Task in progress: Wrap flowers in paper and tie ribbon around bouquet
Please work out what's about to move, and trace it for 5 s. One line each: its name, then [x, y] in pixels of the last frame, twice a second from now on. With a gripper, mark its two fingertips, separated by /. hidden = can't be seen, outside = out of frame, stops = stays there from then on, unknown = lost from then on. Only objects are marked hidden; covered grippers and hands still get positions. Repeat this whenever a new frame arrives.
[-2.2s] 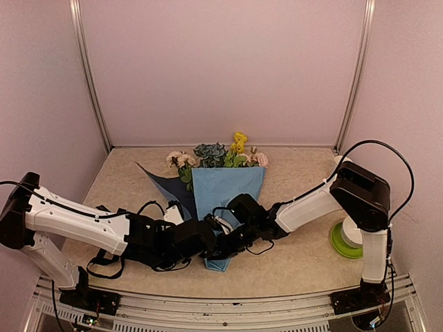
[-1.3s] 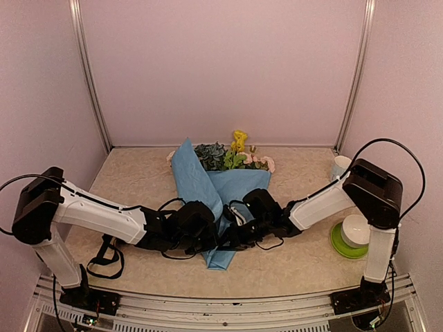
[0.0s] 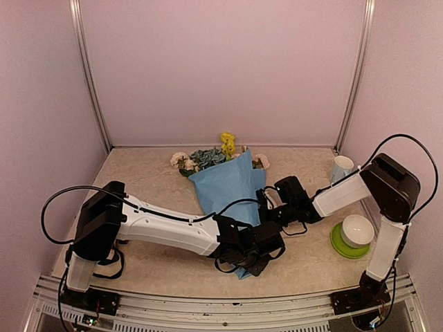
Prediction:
blue wrapping paper: [233, 205] [232, 206] [232, 206] [234, 209] [238, 213] [239, 214] [239, 214] [245, 216] [249, 218] stops
robot's left gripper: [256, 260]/[256, 260] [249, 265]/[249, 265] [249, 265]/[249, 265] [249, 265]/[251, 268] [255, 260]/[266, 277] [258, 228]/[263, 233] [261, 256]/[265, 264] [267, 257]/[274, 275] [267, 248]/[275, 262] [264, 257]/[271, 272] [266, 259]/[271, 274]
robot's right gripper: [245, 226]/[249, 228] [259, 200]/[268, 203] [245, 187]/[257, 188] [249, 198]/[249, 198] [251, 203]/[251, 203] [251, 204]/[251, 204] [253, 206]/[253, 206] [261, 207]/[261, 207] [267, 213]/[267, 213] [267, 211]/[272, 213] [272, 217]/[287, 222]

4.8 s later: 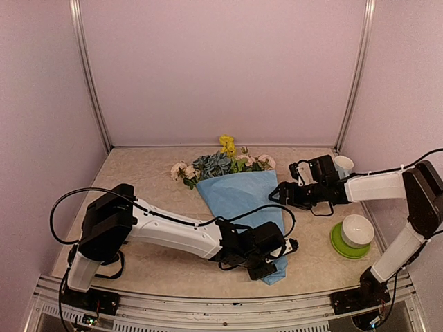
blue wrapping paper: [249, 216] [249, 217] [248, 219] [246, 220] [245, 222] [244, 224] stops
robot's left gripper: [265, 258]/[271, 273] [265, 259]/[270, 275] [261, 259]/[266, 276] [253, 268]/[255, 287] [241, 275]/[243, 294] [243, 283]/[245, 292] [246, 291]/[247, 306] [202, 219]/[219, 232] [115, 201]/[132, 196] [113, 209]/[127, 204] [130, 204]/[130, 204]
robot's right gripper: [269, 198]/[286, 203] [268, 224]/[276, 228] [268, 232]/[268, 232] [265, 236]/[265, 236] [263, 236]/[263, 236] [260, 238]/[260, 238] stops

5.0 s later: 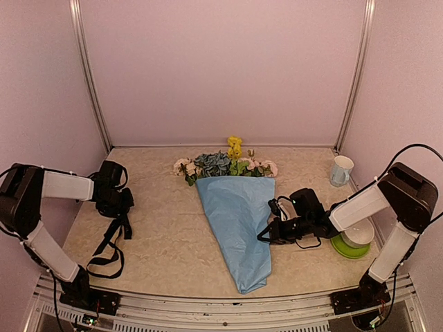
blue wrapping paper: [241, 224] [242, 224] [240, 222] [239, 220] [239, 218] [237, 212] [231, 198] [229, 193] [230, 192] [231, 194] [228, 204]
bunch of artificial flowers: [225, 174] [225, 174] [224, 172] [223, 171] [222, 170] [221, 167] stops
black printed ribbon: [111, 245] [152, 187] [153, 201] [129, 187] [121, 192] [156, 230] [171, 249] [177, 252] [185, 251] [197, 249] [208, 248]
robot's left gripper: [129, 206]/[129, 206] [168, 110]/[168, 110] [169, 135]/[169, 135] [103, 85]/[103, 85] [85, 22]/[85, 22] [230, 214]/[230, 214] [278, 271]/[278, 271] [290, 285]/[290, 285] [279, 243]/[279, 243] [292, 235]/[287, 271] [224, 181]/[237, 197]
robot's right gripper: [258, 238]/[258, 238] [259, 238]/[259, 238] [257, 232]/[257, 232] [258, 232]/[258, 232] [258, 231]/[258, 231] [255, 224]/[255, 224] [248, 204]/[248, 204] [247, 199]/[247, 199] [249, 198]/[249, 198] [250, 196]/[250, 196] [241, 206]/[241, 206]

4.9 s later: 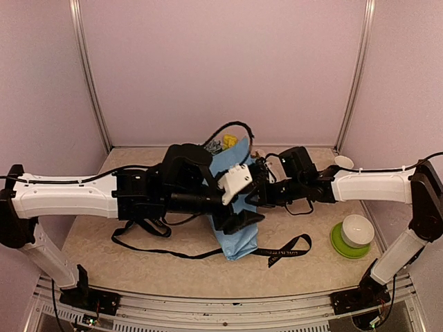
blue wrapping paper: [231, 196] [221, 227] [219, 234] [220, 234] [221, 234] [224, 234] [225, 233] [226, 232] [226, 232] [225, 233] [222, 234]
bunch of artificial flowers: [219, 164] [219, 174] stops
black printed ribbon: [208, 248] [208, 248] [208, 247] [214, 245] [229, 244] [233, 246] [233, 246] [236, 241] [245, 222] [233, 224] [230, 229]
robot's left gripper: [253, 192]/[263, 218] [163, 219]/[182, 224] [172, 230]/[174, 231] [189, 202]/[189, 202] [228, 220]/[228, 220] [237, 237]/[237, 237] [237, 236]/[237, 236] [237, 237]/[237, 237] [237, 236]/[237, 236] [236, 236]/[236, 236] [232, 236]/[232, 236]
robot's right gripper: [246, 201]/[246, 201] [235, 236]/[235, 236] [232, 243]/[232, 243] [231, 245]/[231, 245] [231, 246]/[231, 246] [234, 246]/[241, 246] [288, 224]/[307, 226] [308, 244]/[308, 244] [305, 158]/[305, 158] [239, 169]/[239, 169] [229, 201]/[229, 201]

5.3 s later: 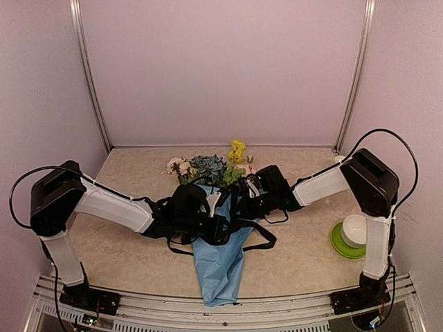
black printed ribbon: [227, 231] [230, 234] [231, 234] [232, 234] [232, 233] [231, 233] [226, 230] [215, 227] [212, 231] [210, 234] [210, 234]
robot's left gripper: [234, 230]/[234, 230] [277, 213]/[277, 213] [259, 195]/[263, 201] [224, 185]/[237, 198] [219, 197]/[228, 206] [219, 202]/[219, 202] [190, 193]/[190, 193] [158, 206]/[158, 206] [151, 213]/[174, 222] [212, 208]/[225, 232] [220, 209]/[228, 222]

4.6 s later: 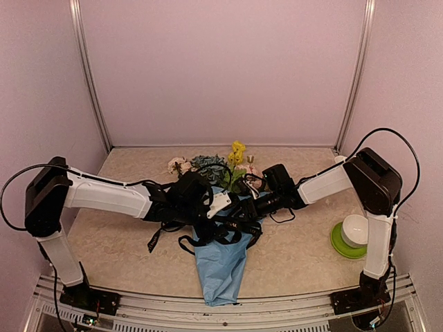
blue wrapping paper: [222, 236] [222, 236] [221, 238] [220, 248] [220, 248] [220, 248] [221, 248] [221, 248] [225, 246] stops
black printed ribbon: [210, 234] [210, 234] [209, 234] [206, 241] [206, 241] [207, 241] [208, 241] [208, 241] [212, 238] [219, 233] [218, 227]
robot's left gripper: [217, 213]/[227, 234] [221, 211]/[228, 223] [221, 220]/[221, 220] [214, 232]/[214, 232] [219, 225]/[225, 241] [229, 226]/[231, 233] [232, 231]/[232, 232] [233, 232]/[233, 232] [234, 228]/[234, 228] [237, 218]/[237, 218] [230, 220]/[230, 221]
robot's right gripper: [229, 218]/[236, 218] [230, 217]/[236, 218] [232, 217]/[239, 218] [235, 218]/[242, 220] [235, 217]/[242, 219] [239, 217]/[245, 220] [249, 207]/[254, 208] [246, 213]/[254, 215] [251, 209]/[251, 209] stops

